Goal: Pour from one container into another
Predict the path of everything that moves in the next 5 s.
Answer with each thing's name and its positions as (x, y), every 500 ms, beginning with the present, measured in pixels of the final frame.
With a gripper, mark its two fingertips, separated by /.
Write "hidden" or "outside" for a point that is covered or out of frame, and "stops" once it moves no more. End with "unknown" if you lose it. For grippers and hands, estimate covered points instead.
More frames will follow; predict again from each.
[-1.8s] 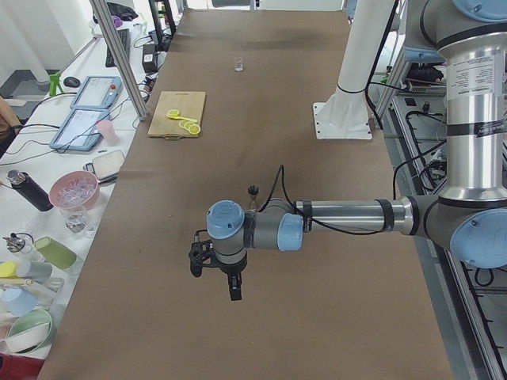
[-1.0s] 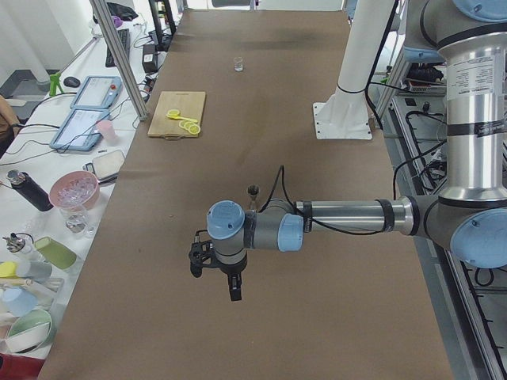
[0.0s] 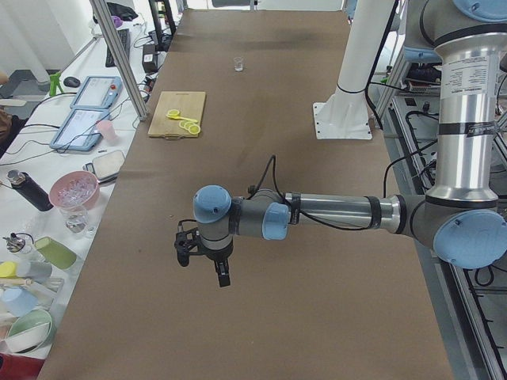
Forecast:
robot's left gripper: (224, 281)/(220, 254) (215, 229)/(207, 204) (227, 194)/(218, 172) (239, 180)/(231, 160) (256, 181)/(250, 159) (270, 174)/(264, 153) (270, 173)/(266, 154) (276, 179)/(271, 161) (283, 181)/(278, 163) (286, 184)/(281, 166) (286, 192)/(280, 174)
robot's right gripper: (257, 8)/(258, 1) (253, 6)/outside (249, 7)/outside (249, 11)/(247, 6) (250, 12)/(244, 8) (250, 15)/(244, 11) (252, 23)/(247, 19) (259, 27)/(253, 24) (263, 29)/(255, 26) (262, 35)/(252, 32) (254, 39)/(243, 35)

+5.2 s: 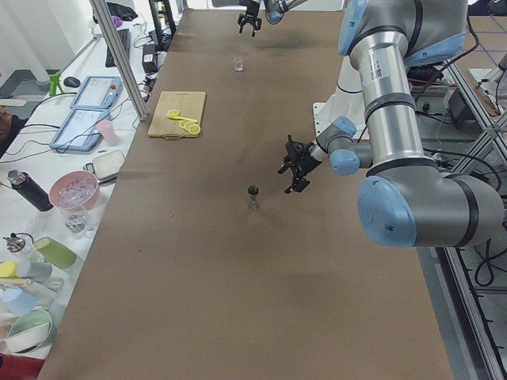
robot's left gripper: (284, 194)/(278, 176) (276, 194)/(271, 176) (270, 198)/(267, 180) (266, 200)/(264, 182) (263, 202)/(261, 185) (261, 203)/(259, 186) (257, 207)/(255, 190) (252, 207)/(250, 192) (249, 208)/(247, 194) stops
robot's right gripper: (253, 40)/(241, 36) (254, 42)/(241, 39) (257, 41)/(243, 41) (257, 45)/(243, 45) (251, 49)/(237, 47) (247, 51)/(234, 49) (247, 56)/(234, 54) (245, 60)/(232, 58) (246, 63)/(233, 60) stops

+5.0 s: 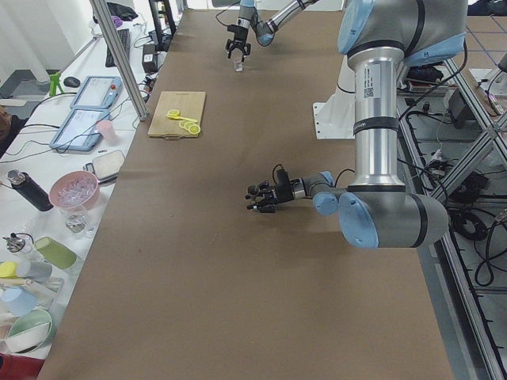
steel jigger: (253, 198) (252, 196) (251, 195) (248, 191) (243, 174) (238, 158) (234, 140) (231, 121) (232, 108) (235, 98) (237, 90)
robot's left gripper: (247, 208)/(246, 198) (246, 205)/(245, 199) (245, 200)/(244, 196) (242, 200)/(241, 196) (238, 186)/(238, 182) (233, 167)/(233, 163) (224, 143)/(225, 140) (222, 125)/(224, 122) (222, 108)/(224, 106) (228, 98)/(231, 96) (234, 91)/(237, 90)

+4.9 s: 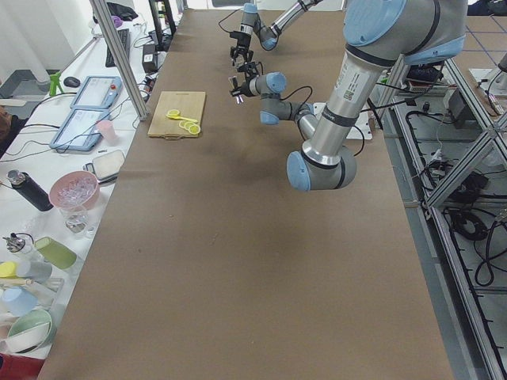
steel jigger: (237, 90) (239, 88) (241, 85) (244, 84) (249, 84) (253, 85) (257, 86) (260, 88) (260, 89) (257, 90) (256, 90)
small clear glass: (239, 65) (239, 65) (239, 65) (240, 65) (241, 65) (240, 63) (239, 62) (239, 60) (241, 58) (245, 55) (246, 53)
robot's left gripper: (233, 92)/(236, 91) (237, 84)/(240, 82) (237, 85)/(241, 84) (238, 86)/(241, 85) (244, 84)/(247, 83) (249, 89)/(252, 87) (257, 93)/(260, 91) (258, 90)/(262, 89) (257, 90)/(260, 89) (253, 91)/(256, 90) (252, 91)/(256, 90)
robot's right gripper: (244, 71)/(235, 68) (244, 71)/(235, 69) (244, 71)/(236, 69) (244, 72)/(236, 70) (243, 71)/(236, 69) (243, 70)/(237, 69) (246, 68)/(239, 67) (244, 65)/(235, 65) (245, 65)/(236, 66) (251, 60)/(242, 61) (251, 59)/(242, 59)

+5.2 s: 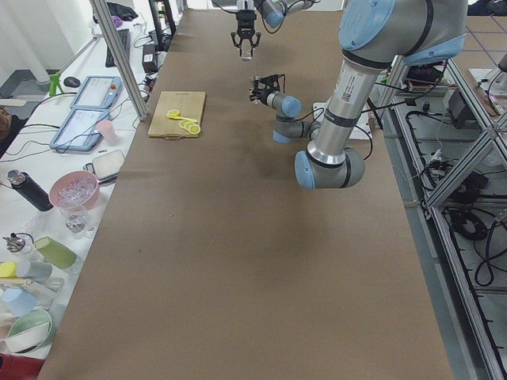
small clear glass: (246, 52) (250, 54) (252, 55) (253, 56) (254, 57) (254, 59) (253, 60) (253, 61) stops
robot's right gripper: (252, 59)/(242, 59) (255, 61)/(245, 60) (260, 63)/(251, 64) (261, 64)/(252, 65) (259, 64)/(249, 65) (257, 66)/(248, 67) (258, 67)/(248, 68) (258, 67)/(248, 68) (259, 68)/(250, 69) stops

